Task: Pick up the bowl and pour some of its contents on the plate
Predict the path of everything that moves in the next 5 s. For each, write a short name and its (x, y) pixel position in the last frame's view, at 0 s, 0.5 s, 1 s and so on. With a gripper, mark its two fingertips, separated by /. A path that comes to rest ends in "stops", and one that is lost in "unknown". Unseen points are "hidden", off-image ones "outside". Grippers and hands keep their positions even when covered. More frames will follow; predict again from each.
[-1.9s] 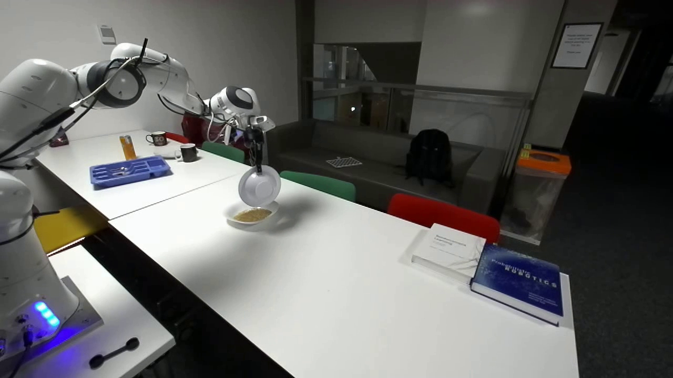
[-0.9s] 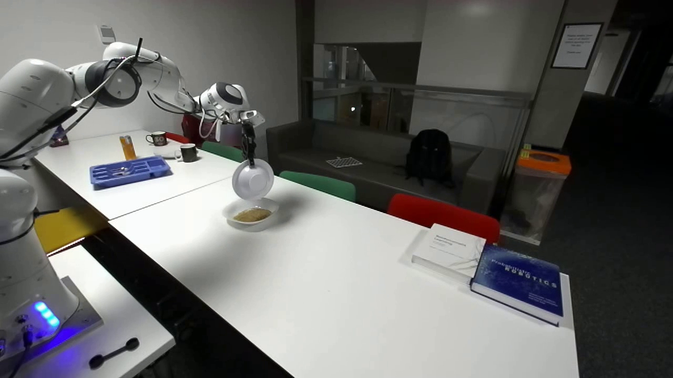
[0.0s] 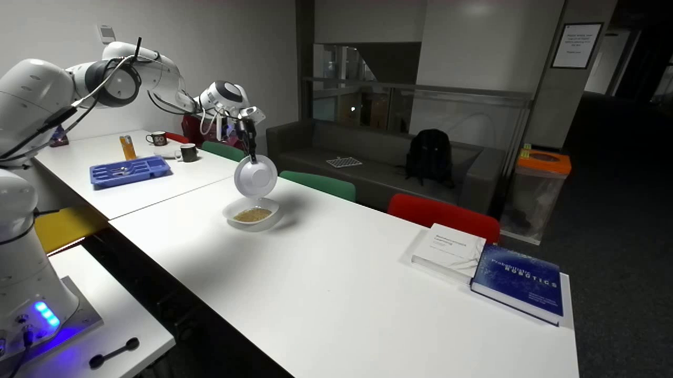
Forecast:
white bowl with green rim: (256, 176) (255, 176) (268, 162) (272, 149) (281, 138) (282, 142) (283, 146) (282, 154) (281, 160) (283, 166) (286, 173)
gripper: (255, 163)/(254, 166) (252, 165)/(251, 167) (266, 151)/(266, 152) (268, 141)/(268, 141) (278, 132)/(278, 132) (281, 133)/(281, 131) (281, 146)/(281, 143) (281, 157)/(280, 153) (281, 164)/(281, 160) (283, 173)/(283, 168) (285, 182)/(285, 177)

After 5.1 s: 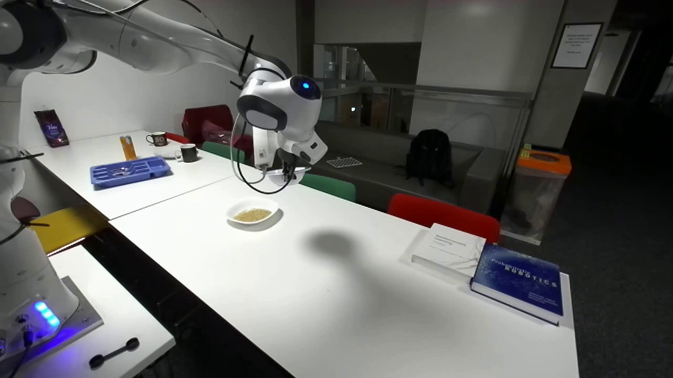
white bowl with green rim: (286, 174) (287, 176) (288, 178) (294, 184) (300, 191) (302, 196) (304, 203) (305, 211) (307, 218) stops
gripper: (286, 182)/(285, 178) (286, 182)/(285, 178) (286, 186)/(286, 182) (294, 190)/(294, 185) (301, 200)/(301, 196) (305, 205)/(304, 201) (306, 208)/(305, 204) (305, 218)/(304, 213) (305, 227)/(305, 223) stops

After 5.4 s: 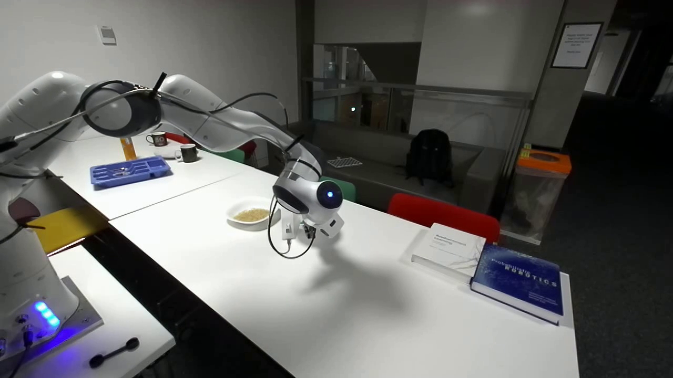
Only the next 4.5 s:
gripper: (304, 229)/(304, 225) (303, 236)/(303, 232) (304, 239)/(305, 228) (307, 243)/(307, 220) (319, 233)/(318, 210) (331, 223)/(329, 203) (320, 205)/(315, 186) (294, 194)/(282, 177) (273, 188)/(255, 176) (270, 187)/(251, 176)

